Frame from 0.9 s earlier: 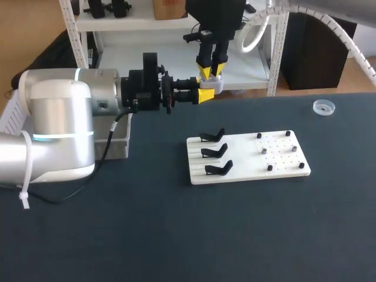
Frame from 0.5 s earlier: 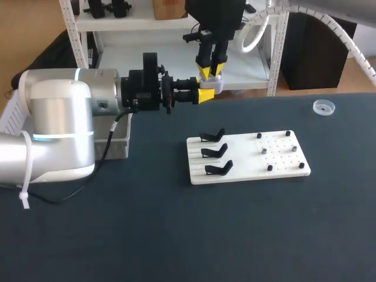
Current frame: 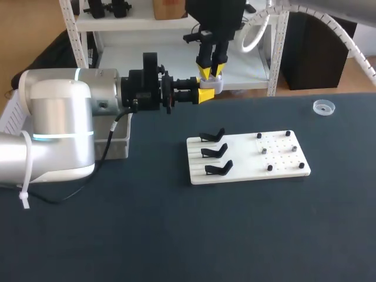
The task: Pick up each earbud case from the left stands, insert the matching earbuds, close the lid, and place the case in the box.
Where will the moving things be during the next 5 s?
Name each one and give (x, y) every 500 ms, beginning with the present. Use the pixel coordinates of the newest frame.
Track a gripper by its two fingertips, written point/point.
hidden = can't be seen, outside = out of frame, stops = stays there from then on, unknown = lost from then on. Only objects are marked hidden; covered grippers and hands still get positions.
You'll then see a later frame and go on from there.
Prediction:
lavender earbud case: (211, 83) (211, 83) (211, 83) (211, 82) (211, 82) (211, 82) (211, 82) (211, 83) (210, 81) (186, 77) (146, 73)
robot's left gripper: (212, 86)/(213, 92) (212, 86)/(214, 92) (212, 86)/(213, 92) (212, 86)/(214, 91) (212, 86)/(214, 92) (212, 86)/(213, 92) (212, 86)/(213, 92) (212, 86)/(214, 92) (212, 86)/(213, 92) (192, 70)/(193, 76) (144, 64)/(145, 69)
robot's right gripper: (207, 77)/(213, 75) (207, 80)/(213, 78) (206, 81)/(212, 79) (203, 82)/(213, 78) (204, 80)/(214, 76) (201, 63)/(212, 61) (207, 58)/(216, 57) (212, 72)/(220, 72) (216, 54)/(231, 56) (233, 61)/(262, 77) (234, 62)/(264, 78)

